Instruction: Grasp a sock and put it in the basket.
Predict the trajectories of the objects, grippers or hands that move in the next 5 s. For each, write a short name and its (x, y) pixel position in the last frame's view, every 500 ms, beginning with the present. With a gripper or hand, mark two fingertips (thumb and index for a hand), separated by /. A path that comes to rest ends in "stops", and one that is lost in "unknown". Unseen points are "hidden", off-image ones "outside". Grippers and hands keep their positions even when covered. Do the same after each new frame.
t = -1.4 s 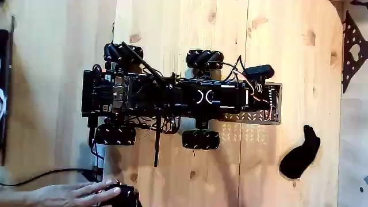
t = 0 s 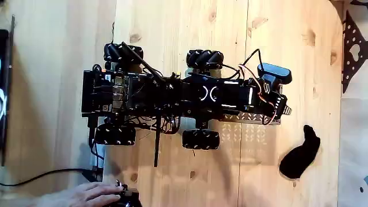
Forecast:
black sock: (301, 155) (301, 155) (301, 155) (301, 155) (301, 155) (301, 155) (301, 155) (301, 155) (301, 154) (305, 142) (312, 130)
gripper: (281, 105)/(292, 109) (290, 103)/(302, 107) (310, 98)/(322, 103) (329, 99)/(343, 104) (329, 111)/(342, 117) (334, 135)/(346, 143) (323, 147)/(334, 154) (311, 148)/(322, 154) (307, 138)/(321, 144) (308, 135)/(309, 135) (339, 128)/(339, 128)

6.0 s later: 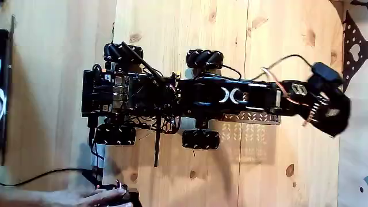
black sock: (330, 112) (306, 111) (281, 111) (270, 109) stops
human hand: (106, 206)/(132, 204) (108, 206)/(134, 199) (109, 206)/(136, 195) (110, 206)/(138, 197) (105, 206)/(136, 190) (102, 206)/(135, 185) (103, 206)/(138, 186) (106, 206)/(140, 187) outside outside outside
gripper: (347, 107)/(347, 108) (301, 101)/(301, 101) (280, 102)/(280, 102) (265, 104)/(270, 105) (263, 105)/(278, 104) (267, 104)/(281, 100) (266, 105)/(267, 105) (265, 111)/(265, 111) stops

